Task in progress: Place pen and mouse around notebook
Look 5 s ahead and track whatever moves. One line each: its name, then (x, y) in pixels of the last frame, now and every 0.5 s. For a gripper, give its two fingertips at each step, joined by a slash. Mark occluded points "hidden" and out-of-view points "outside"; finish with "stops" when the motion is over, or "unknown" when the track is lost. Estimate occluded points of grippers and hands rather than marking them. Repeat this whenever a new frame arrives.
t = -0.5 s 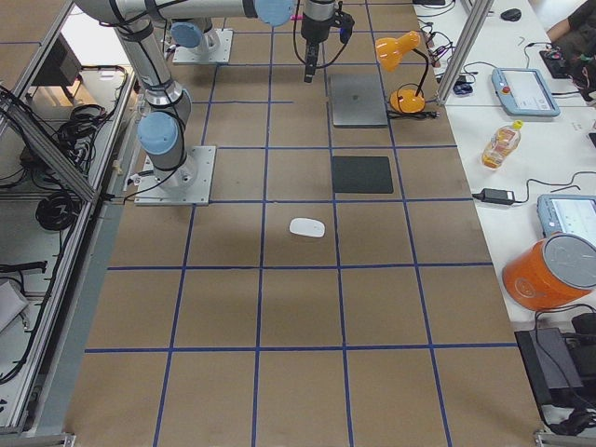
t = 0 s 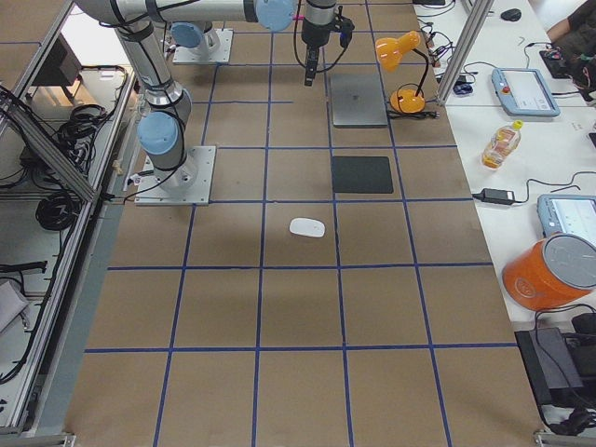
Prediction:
pink pen: (304, 17) (304, 17) (304, 17) (304, 17) (304, 17) (304, 17) (304, 17) (302, 16) (304, 30) (306, 47) (308, 63)
right black gripper: (308, 86)/(309, 79) (310, 126)/(311, 118) (312, 166)/(313, 157) (314, 206)/(315, 196) (310, 221)/(311, 209) (305, 234)/(308, 222) stops
left black gripper: outside outside outside outside outside (306, 21)/(306, 14) (306, 20)/(306, 15) (306, 19)/(306, 14) (306, 31)/(308, 29) (307, 45)/(310, 45) (308, 60)/(313, 62)

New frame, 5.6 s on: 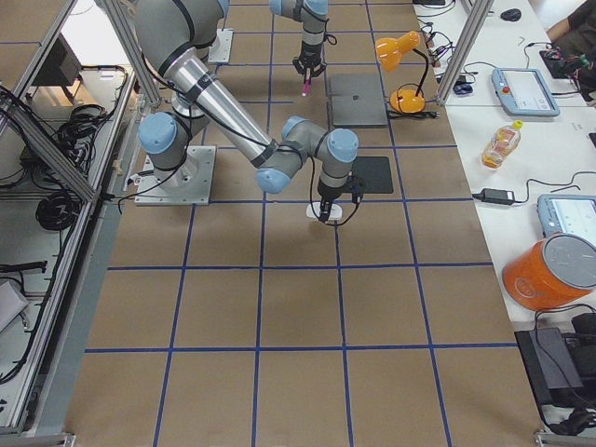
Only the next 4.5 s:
white computer mouse: (324, 211) (340, 195) (355, 178) (362, 170) stops
pink pen: (305, 87) (305, 92) (304, 97) stops
right black gripper: (323, 222)/(324, 208) (340, 204)/(340, 191) (357, 187)/(356, 174) (365, 179)/(363, 166) (365, 179)/(363, 165) (362, 174)/(360, 160) (352, 157)/(352, 146) (340, 138)/(341, 129) (319, 111)/(320, 103) (310, 98)/(311, 91)

